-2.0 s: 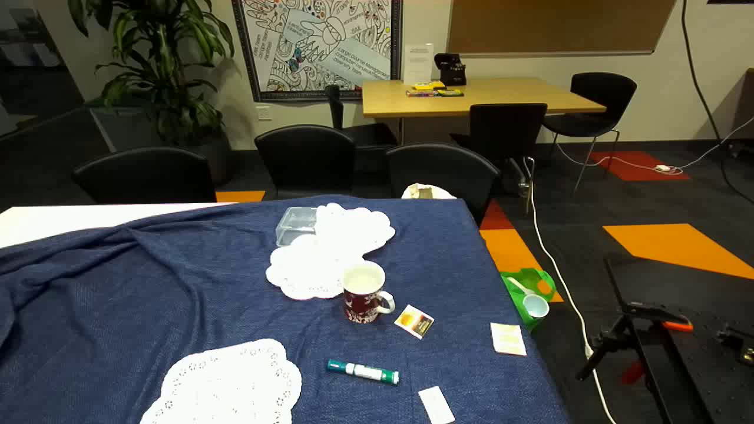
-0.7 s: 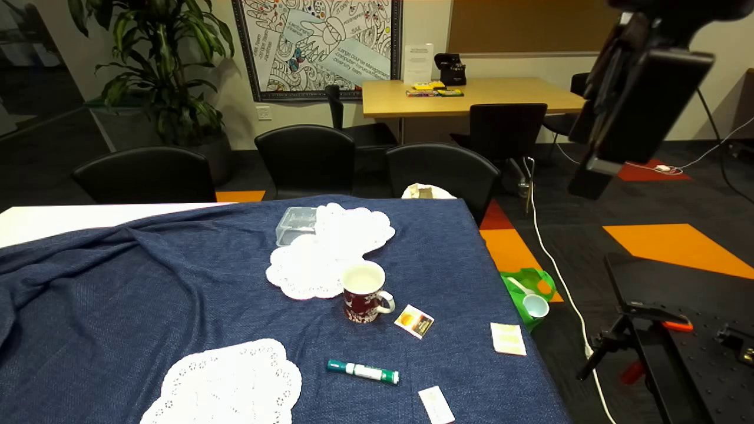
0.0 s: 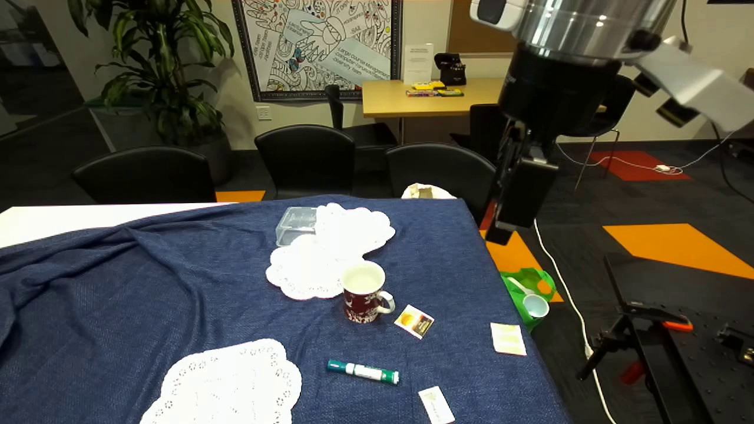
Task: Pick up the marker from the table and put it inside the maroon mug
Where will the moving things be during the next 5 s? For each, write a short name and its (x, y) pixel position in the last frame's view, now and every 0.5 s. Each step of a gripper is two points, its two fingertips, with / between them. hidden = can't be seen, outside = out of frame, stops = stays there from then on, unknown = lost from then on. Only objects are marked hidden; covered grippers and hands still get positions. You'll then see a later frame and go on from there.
gripper: (494, 191)/(492, 238) (468, 220)/(465, 270) (435, 268)/(426, 322) (413, 296)/(400, 350) (404, 314)/(389, 368) (400, 313)/(386, 365) (395, 324)/(387, 373) (377, 327)/(372, 374) (365, 339)/(357, 384) (360, 356)/(356, 377) (359, 366)/(357, 376)

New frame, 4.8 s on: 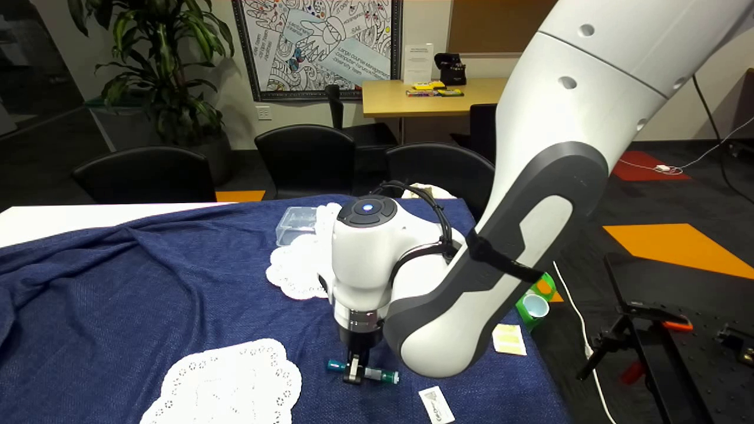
green and white marker: (363, 372) (361, 377) (356, 365) (360, 341) (374, 308) (384, 291) (390, 285) (387, 253) (374, 240) (368, 234) (363, 230)
gripper: (359, 361)/(356, 378) (358, 368)/(356, 378) (353, 363)/(350, 374) (356, 334)/(352, 344) (369, 299)/(366, 308) (385, 284)/(382, 294) (386, 281)/(383, 290) (383, 246)/(378, 255) (368, 229)/(360, 236) (360, 203)/(351, 208) (358, 200)/(349, 203)

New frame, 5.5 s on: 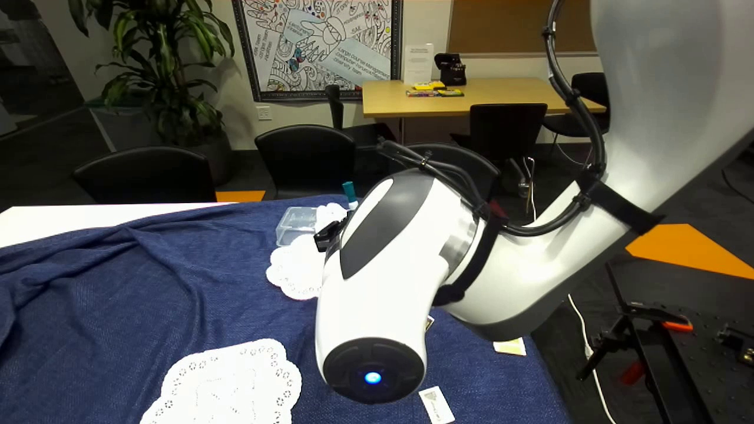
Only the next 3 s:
green and white marker: (358, 225) (359, 234) (359, 243) (360, 249) (352, 260) hidden hidden
gripper: (360, 215)/(350, 218) (364, 224)/(355, 227) (362, 232)/(353, 234) (364, 239)/(355, 241) (356, 248)/(345, 251) (362, 251)/(328, 260) (355, 238)/(310, 249)

